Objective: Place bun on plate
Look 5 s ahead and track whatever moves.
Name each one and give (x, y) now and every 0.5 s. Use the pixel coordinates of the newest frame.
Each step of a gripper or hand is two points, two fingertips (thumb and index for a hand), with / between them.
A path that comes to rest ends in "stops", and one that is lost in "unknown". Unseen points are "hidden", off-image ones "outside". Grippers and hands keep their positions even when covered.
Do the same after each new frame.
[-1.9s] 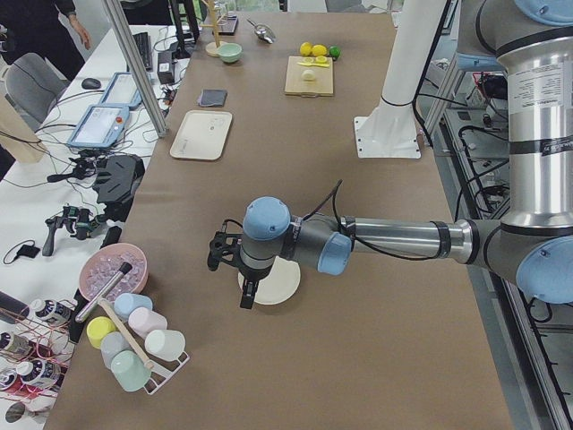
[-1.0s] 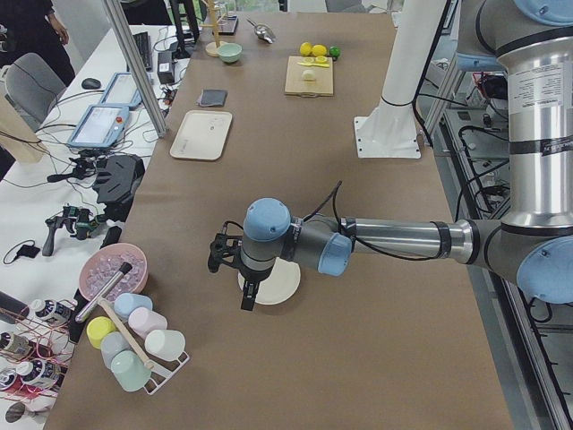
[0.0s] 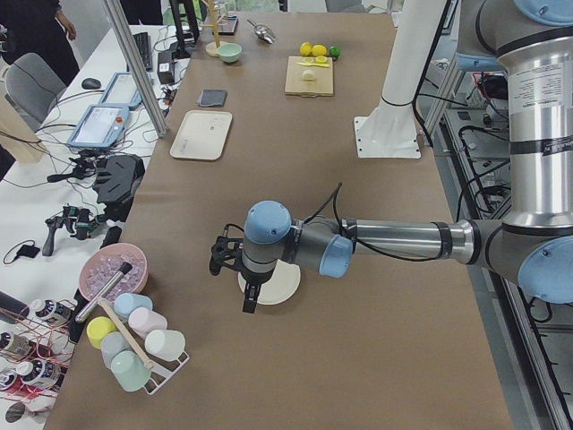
round cream plate: (269, 279) (269, 279) (269, 279) (269, 279) (269, 279) (269, 277) (269, 273) (271, 271) (272, 268) (261, 244) (244, 199)
robot's left gripper: (249, 306)/(255, 275) (250, 309)/(256, 278) (248, 307)/(255, 276) (241, 295)/(251, 266) (241, 306)/(251, 277) (249, 314)/(255, 285) (257, 315)/(263, 288) (262, 311)/(268, 289) (266, 300)/(266, 299) (253, 280)/(254, 278) (240, 218)/(240, 216)

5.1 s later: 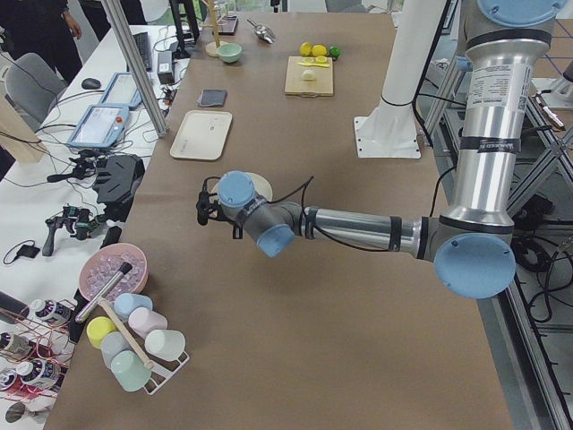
round cream plate: (243, 193) (250, 148) (265, 129) (272, 127) (277, 128) (282, 130) stops
small pale bun: (308, 75) (308, 75) (308, 75) (308, 75) (308, 75) (308, 75) (308, 75) (307, 77) (300, 88) (294, 99) (290, 106)
robot's left gripper: (241, 208)/(241, 207) (256, 167)/(256, 166) (275, 142)/(274, 141) (289, 142)/(289, 142) (287, 147)/(284, 138) (280, 149)/(275, 131) (273, 150)/(268, 132) (272, 149)/(267, 130) (262, 156)/(259, 138) (249, 179)/(249, 159) (243, 184)/(244, 164)
robot's right gripper: (275, 14)/(272, 8) (270, 34)/(269, 27) (282, 57)/(282, 49) (290, 68)/(291, 59) (296, 69)/(296, 61) (304, 74)/(303, 65) (309, 79)/(308, 69) (306, 75)/(306, 73) (299, 75)/(299, 74) (293, 92)/(293, 91) (288, 113)/(288, 112)

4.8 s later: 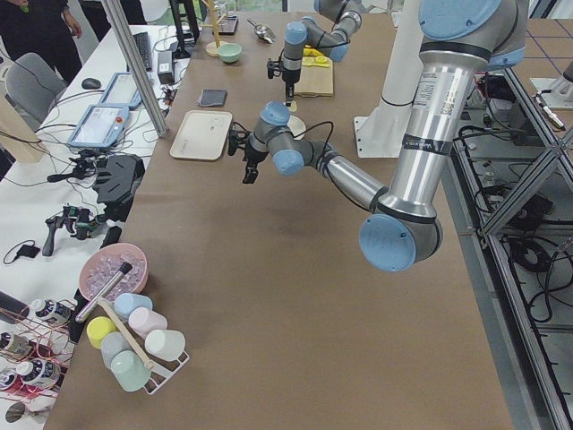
small pale bun: (290, 106) hidden hidden (287, 130) stops
human hand on the left: (23, 1)/(25, 6) (24, 1)/(26, 7) (25, 1)/(27, 7) (26, 1)/(28, 8) (26, 1)/(28, 9) (27, 2)/(29, 9) (27, 2)/(29, 9) (27, 2)/(29, 9) (28, 2)/(29, 9) (21, 2)/(22, 9) (12, 2)/(12, 8)
robot's left gripper: (246, 183)/(246, 163) (241, 191)/(241, 171) (240, 198)/(239, 178) (240, 202)/(239, 182) (247, 216)/(246, 196) (241, 245)/(247, 223) (223, 290)/(235, 263) (245, 316)/(253, 284) stops
robot's right gripper: (289, 105)/(289, 104) (285, 123)/(285, 122) (285, 129)/(285, 126) (289, 130)/(288, 118) (277, 101)/(279, 89) (260, 47)/(259, 36) (270, 14)/(268, 6) (283, 8)/(281, 2) (286, 4)/outside stops

